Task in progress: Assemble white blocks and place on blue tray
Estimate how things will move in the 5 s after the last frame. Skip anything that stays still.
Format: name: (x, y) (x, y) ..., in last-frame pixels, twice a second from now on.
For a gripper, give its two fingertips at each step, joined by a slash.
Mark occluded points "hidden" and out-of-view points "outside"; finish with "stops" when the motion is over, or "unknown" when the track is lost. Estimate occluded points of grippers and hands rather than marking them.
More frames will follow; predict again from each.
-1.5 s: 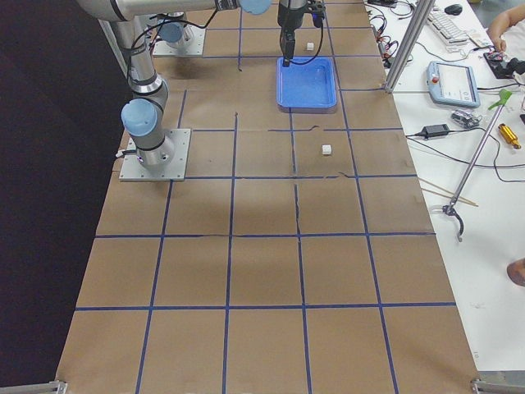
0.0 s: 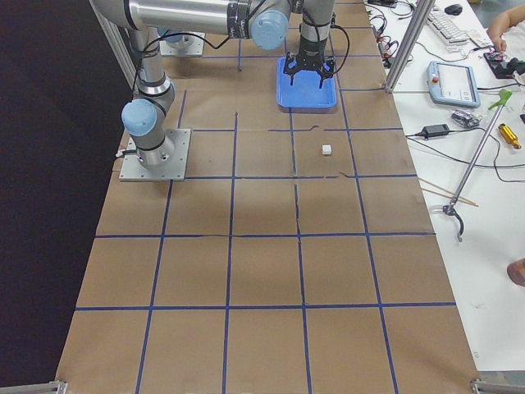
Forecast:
small white block: hidden hidden hidden (310, 46) (310, 52) (311, 59) (309, 65) (307, 71) (304, 76) (304, 79) (306, 80)
right gripper: (321, 88)/(291, 85) (329, 103)/(302, 101) (336, 118)/(312, 116) (344, 133)/(323, 131) (341, 142)/(320, 139) (338, 150)/(318, 148) (336, 153)/(318, 151) (334, 153)/(319, 151) (332, 153)/(321, 152) (332, 150)/(322, 149) (333, 146)/(323, 145)
left gripper: outside outside outside (314, 47)/(314, 41) (311, 54)/(314, 49) (309, 62)/(314, 57) (306, 68)/(313, 64) (302, 73)/(311, 70) (299, 78)/(308, 76) (296, 80)/(309, 79) (294, 82)/(312, 80)

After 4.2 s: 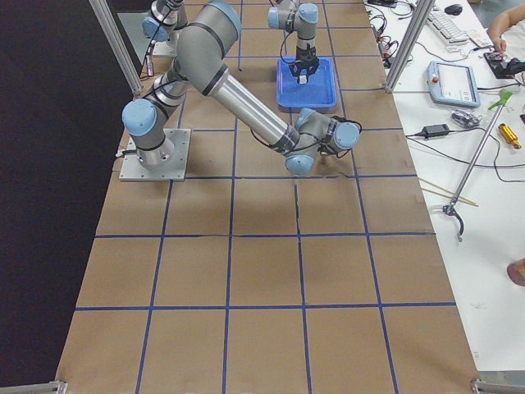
small white block: (326, 149) hidden hidden (329, 124) (324, 115) (318, 101) (313, 89) (309, 86) stops
right gripper: (331, 153)/(322, 152) (332, 148)/(323, 147) (333, 141)/(323, 141) (334, 129)/(324, 128) (329, 115)/(319, 115) (323, 101)/(314, 101) (318, 89)/(309, 89) (314, 86)/(305, 86) stops
left gripper: (298, 80)/(308, 79) (295, 81)/(311, 79) (295, 80)/(314, 77) (298, 72)/(317, 69) (299, 55)/(319, 51) (294, 31)/(313, 24) (287, 9)/(298, 2) outside outside outside outside

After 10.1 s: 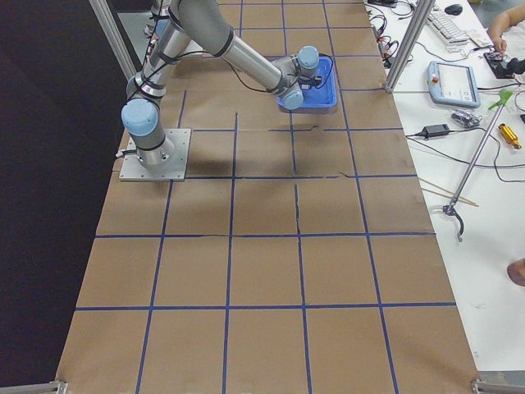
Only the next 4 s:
right gripper: (313, 86)/(299, 85) (316, 83)/(299, 82) (319, 81)/(299, 78) (322, 80)/(300, 75) (325, 85)/(305, 75) (309, 92)/(295, 75) (299, 83)/(290, 69) (289, 73)/(286, 63) (281, 67)/(282, 58)

